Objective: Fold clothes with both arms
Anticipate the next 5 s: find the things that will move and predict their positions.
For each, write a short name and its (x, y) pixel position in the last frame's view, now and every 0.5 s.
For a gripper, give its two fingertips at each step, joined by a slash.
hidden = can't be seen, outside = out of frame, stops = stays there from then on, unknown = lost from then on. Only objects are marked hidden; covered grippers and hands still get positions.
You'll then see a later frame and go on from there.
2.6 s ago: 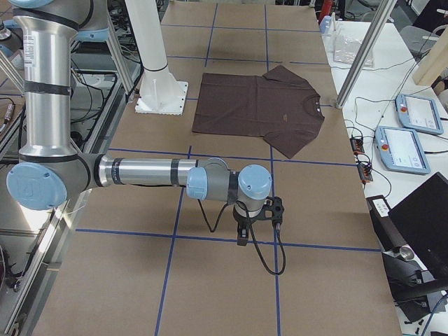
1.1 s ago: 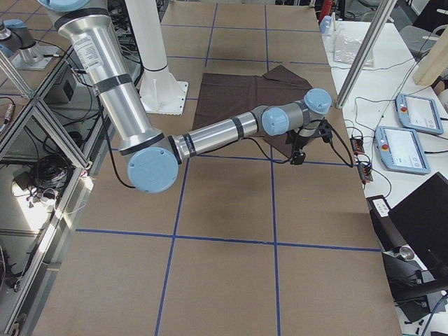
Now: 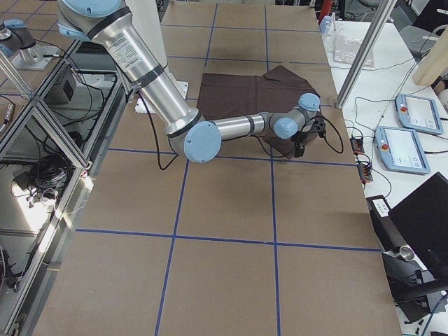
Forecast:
robot's left gripper: outside outside outside outside outside outside outside outside (287, 0)/(285, 6) (285, 28)/(286, 34) (281, 54)/(283, 60)
robot's right gripper: (292, 142)/(296, 156) (289, 146)/(292, 160) (288, 149)/(290, 162) (288, 153)/(290, 160) (289, 152)/(289, 153) (297, 126)/(297, 126) (294, 109)/(294, 109) (290, 105)/(294, 112) (288, 101)/(291, 114) (283, 103)/(283, 117) (281, 103)/(280, 118)

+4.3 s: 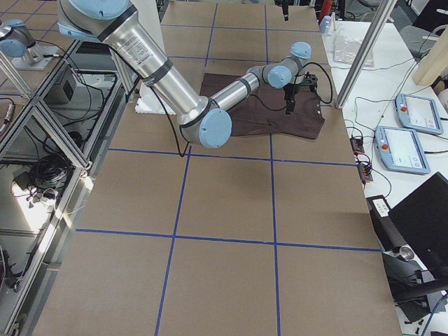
robot's left gripper: (286, 15)/(286, 20) (282, 43)/(284, 49) (281, 60)/(283, 67) (280, 62)/(282, 69) (281, 63)/(282, 70) (281, 64)/(282, 70) (281, 65)/(282, 69) (282, 68)/(282, 68) (284, 67)/(284, 68) (289, 73)/(289, 73) (287, 83)/(288, 83)

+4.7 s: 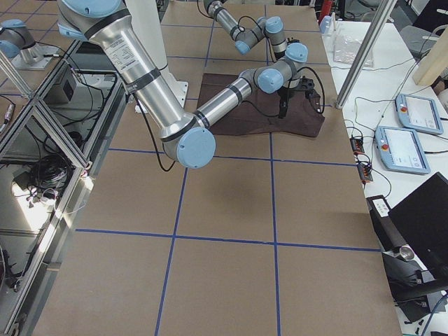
robot's left gripper: (289, 78)/(289, 78) (287, 85)/(287, 85) (281, 80)/(285, 86) (268, 63)/(269, 71) (260, 51)/(259, 59) (259, 50)/(258, 58) stops
robot's right gripper: (281, 103)/(280, 118) (281, 103)/(280, 118) (279, 105)/(277, 120) (253, 114)/(250, 128) (227, 117)/(222, 130) (211, 118)/(205, 130) (202, 122)/(196, 135) (197, 124)/(192, 136) (196, 126)/(191, 137) (194, 130)/(193, 133) (196, 127)/(195, 127)

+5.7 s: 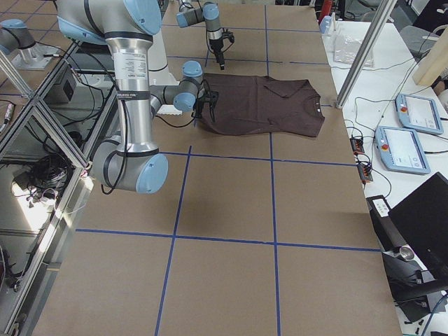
dark brown T-shirt: (258, 105) (258, 105) (258, 105) (258, 105) (258, 105) (258, 104) (258, 104) (257, 104) (250, 102) (244, 99) (243, 98)
robot's left gripper: (219, 63)/(223, 70) (203, 70)/(207, 77) (203, 71)/(207, 78) (203, 72)/(207, 79) (205, 74)/(207, 78) (205, 74)/(207, 77) (206, 75)/(206, 75) (205, 70)/(205, 70) (190, 58)/(190, 58) (186, 49)/(186, 49) (204, 45)/(204, 45)
robot's right gripper: (200, 117)/(200, 118) (200, 115)/(200, 115) (200, 115)/(200, 115) (200, 115)/(200, 115) (200, 113)/(200, 114) (200, 113)/(200, 113) (200, 113)/(200, 114) (200, 111)/(199, 111) (187, 108)/(186, 108) (183, 104)/(183, 105) (207, 100)/(207, 100)

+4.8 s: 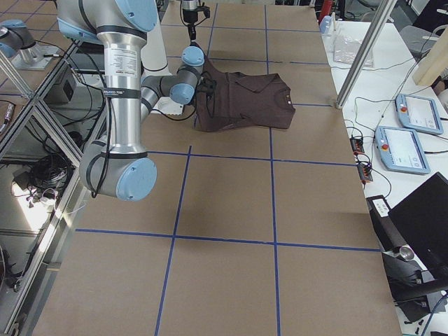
dark brown T-shirt: (240, 98) (247, 98) (253, 98) (257, 99) (261, 99) stops
robot's left gripper: (198, 45)/(198, 46) (218, 48)/(218, 48) (241, 50)/(241, 50) (258, 54)/(258, 54) (265, 58)/(265, 58) (269, 61)/(269, 62) (273, 62)/(273, 63) (276, 61)/(276, 61) (276, 61)/(276, 61) (276, 61)/(276, 61) (275, 56)/(278, 64)
robot's right gripper: (198, 102)/(197, 102) (229, 97)/(228, 98) (249, 101)/(249, 101) (265, 108)/(264, 108) (277, 110)/(277, 110) (280, 111)/(280, 111) (281, 111)/(281, 112) (282, 113)/(282, 113) (286, 112)/(286, 113) (286, 110)/(285, 114) (286, 103)/(282, 116)

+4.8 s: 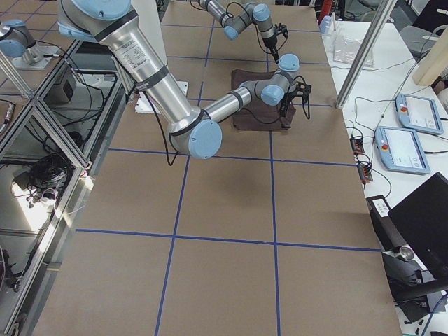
dark brown T-shirt: (263, 100) (263, 100) (263, 100) (263, 100) (263, 100) (257, 105) (240, 117) (219, 127) stops
robot's left gripper: (275, 58)/(278, 63) (274, 55)/(277, 64) (273, 52)/(276, 60) (273, 51)/(276, 60) (273, 51)/(276, 59) (273, 51)/(276, 59) (272, 51)/(276, 60) (271, 52)/(274, 60) (250, 64)/(254, 71) (225, 77)/(231, 83) (213, 84)/(219, 90)
robot's right gripper: (287, 106)/(284, 116) (270, 107)/(265, 121) (247, 115)/(244, 128) (242, 117)/(239, 128) (239, 122)/(239, 124) (234, 128)/(234, 128) (201, 138)/(201, 139) (177, 138)/(176, 140) (195, 115)/(190, 127) (215, 100)/(209, 116) (219, 98)/(213, 114)

